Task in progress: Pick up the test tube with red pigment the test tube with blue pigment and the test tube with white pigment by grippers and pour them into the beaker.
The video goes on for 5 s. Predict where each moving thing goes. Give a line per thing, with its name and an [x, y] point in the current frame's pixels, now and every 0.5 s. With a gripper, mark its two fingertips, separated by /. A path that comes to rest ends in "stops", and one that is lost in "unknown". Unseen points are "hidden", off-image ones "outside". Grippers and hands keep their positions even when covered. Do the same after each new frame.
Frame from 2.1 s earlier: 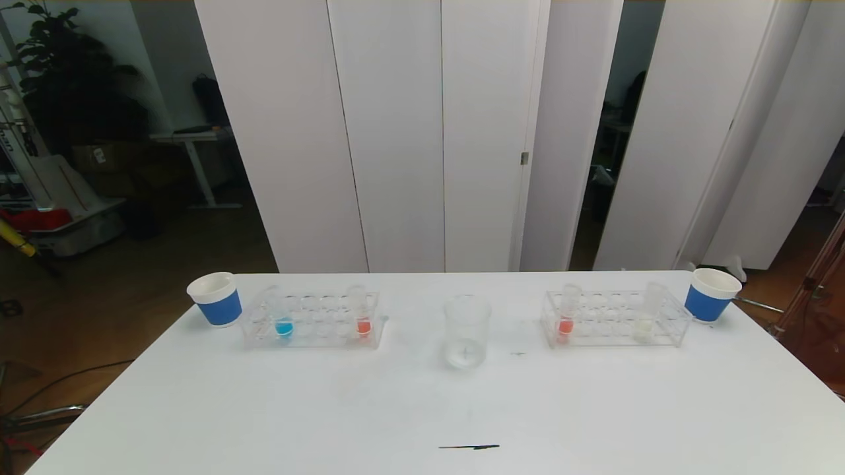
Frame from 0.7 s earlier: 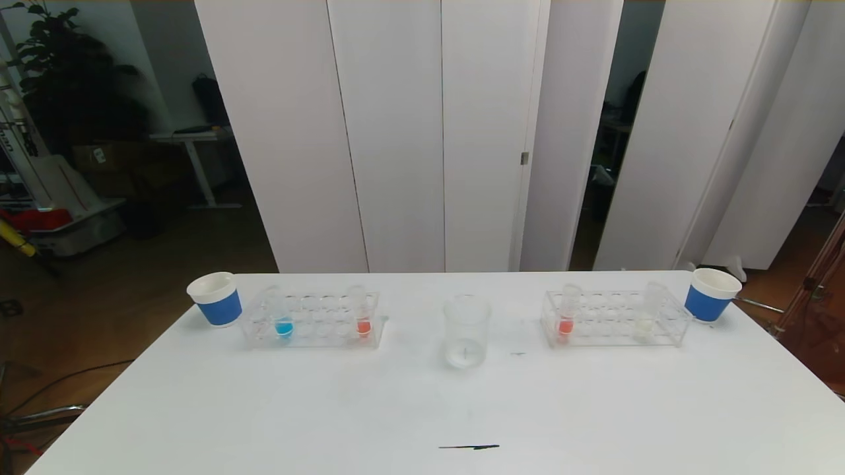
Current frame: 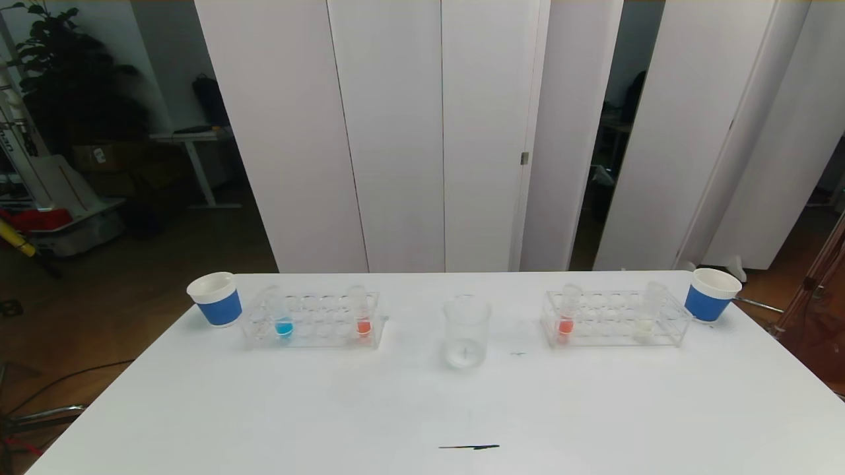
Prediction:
right gripper: outside outside outside outside outside [637, 301]/[705, 296] [603, 298]/[667, 295] [569, 295]/[628, 293] [552, 296]/[609, 294] [543, 298]/[599, 295] [548, 298]/[591, 296]

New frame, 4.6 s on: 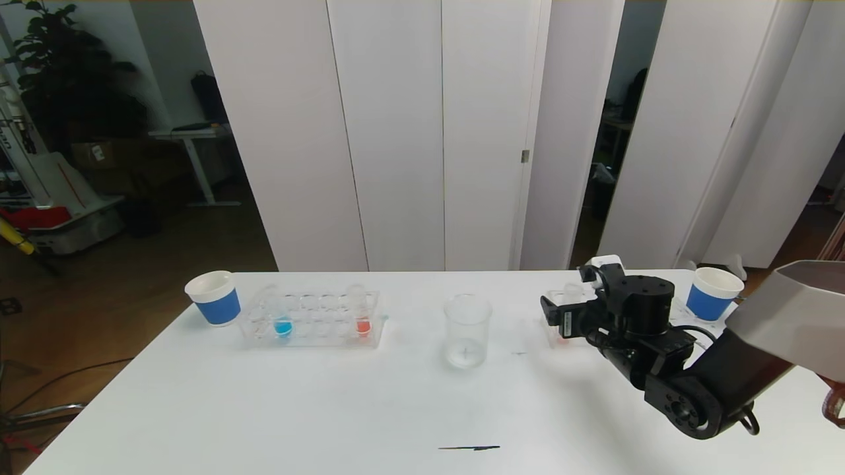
test tube with red pigment: [568, 314] [568, 314] [568, 310] [573, 280] [577, 250] [571, 210] [549, 168] [520, 174] [499, 200] [489, 209] [485, 219]
right gripper: [541, 298]/[597, 296] [549, 297]/[589, 296] [556, 293]/[583, 293] [559, 264]/[587, 264] [562, 235]/[592, 236] [555, 196]/[585, 196] [532, 157]/[563, 153] [502, 167]/[533, 158] [479, 199]/[505, 184] [469, 215]/[484, 194] [464, 225]/[474, 203]

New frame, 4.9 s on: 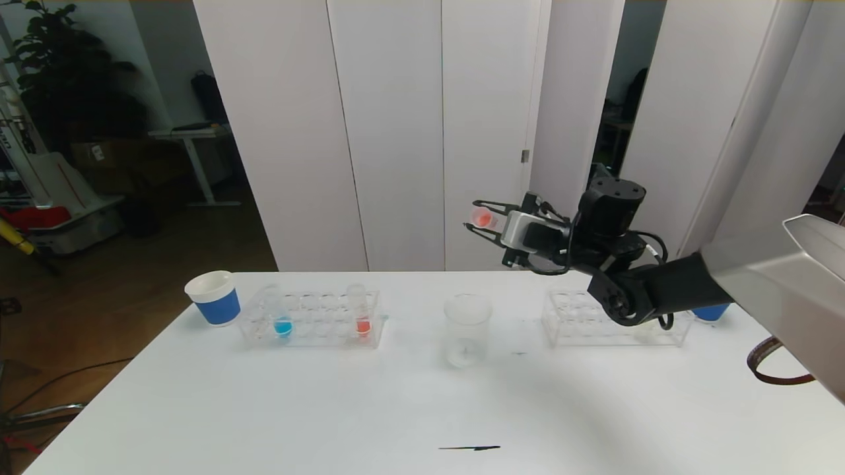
test tube with red pigment: [485, 218] [489, 226] [490, 231] [491, 235] [490, 239] [488, 241] [483, 239] [480, 235] [480, 230] [482, 221] [522, 177]
right gripper: [463, 224]/[474, 202] [471, 231]/[478, 209] [475, 237]/[479, 214] [475, 242]/[479, 220] [475, 247]/[478, 227] [473, 249]/[474, 231] [469, 247]/[470, 230] [466, 244]/[466, 228] [465, 239]/[465, 224] [467, 231]/[467, 213] [507, 177]/[511, 154]

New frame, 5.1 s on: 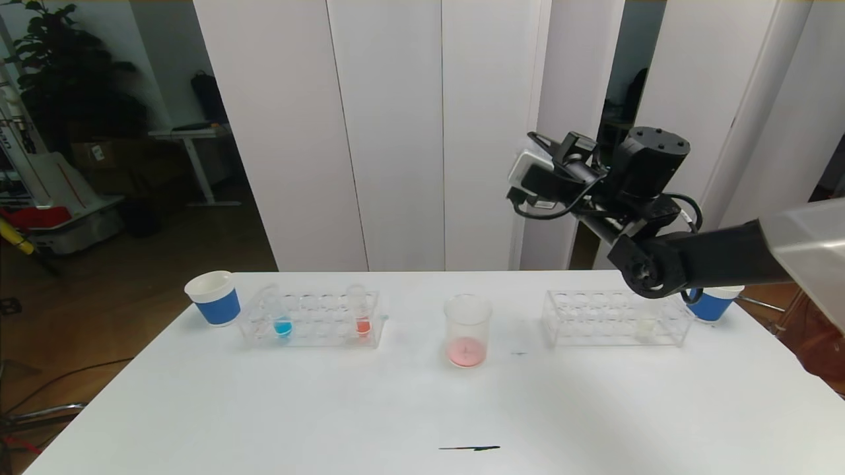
test tube with red pigment: [537, 162] [601, 157] [630, 207] [766, 179] [781, 199] [750, 238] [723, 271] [718, 281] stops
right gripper: [523, 157]/[528, 133] [576, 159]/[600, 147] [610, 190]/[640, 193] [741, 157]/[774, 163] [760, 180]/[791, 186] [732, 220]/[760, 225] [707, 252]/[733, 256] [702, 262]/[733, 265] outside outside outside

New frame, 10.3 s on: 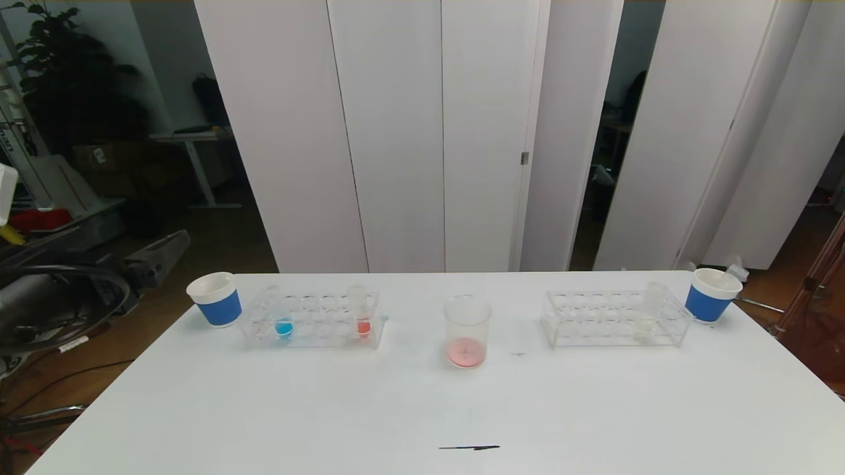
test tube with blue pigment: [279, 314] [279, 314] [279, 314] [279, 314] [279, 314] [279, 314] [278, 314] [273, 302] [267, 286] [262, 270] [283, 220]
left gripper: [90, 228]/[186, 235] [189, 314]/[265, 319] [226, 318]/[293, 321] [236, 309]/[298, 310] [246, 301]/[302, 300] [252, 296]/[304, 294] [265, 300]/[294, 298] [264, 289]/[288, 288] [257, 273]/[284, 272] [251, 257]/[279, 256] [278, 203]/[306, 205]

